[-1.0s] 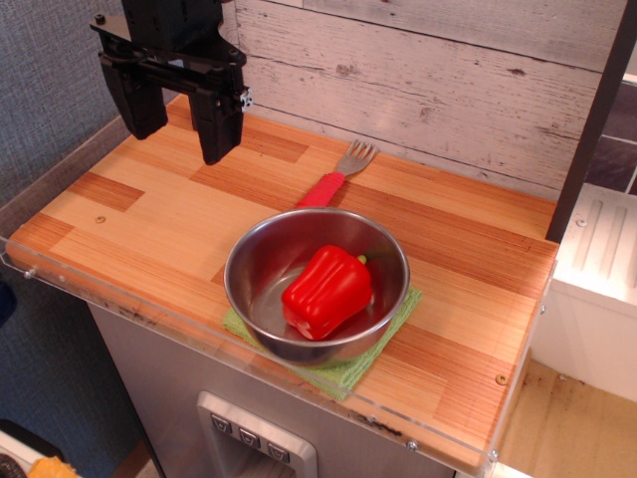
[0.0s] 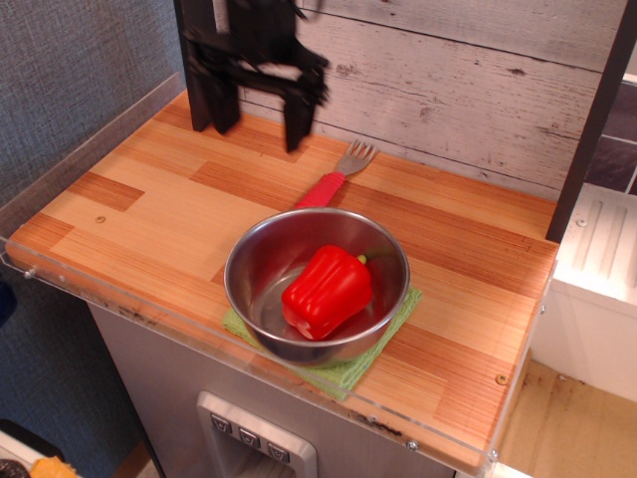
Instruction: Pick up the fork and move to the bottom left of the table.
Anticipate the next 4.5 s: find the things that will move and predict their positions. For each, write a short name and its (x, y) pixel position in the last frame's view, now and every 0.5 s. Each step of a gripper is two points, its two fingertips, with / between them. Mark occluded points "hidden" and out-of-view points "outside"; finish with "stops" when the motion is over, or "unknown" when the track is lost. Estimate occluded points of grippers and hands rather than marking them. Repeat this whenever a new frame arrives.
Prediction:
fork with red handle: (327, 187) (327, 187) (327, 187) (325, 181) (243, 115) (117, 162) (97, 187) (116, 196) stops
black robot gripper: (225, 131)/(293, 150) (271, 189)/(337, 204) (295, 207)/(343, 216) (298, 199)/(333, 208) (205, 132)/(243, 143) (79, 178)/(110, 191) (62, 203)/(94, 215) (81, 211)/(111, 223) (68, 206)/(120, 224) (54, 162)/(113, 178)

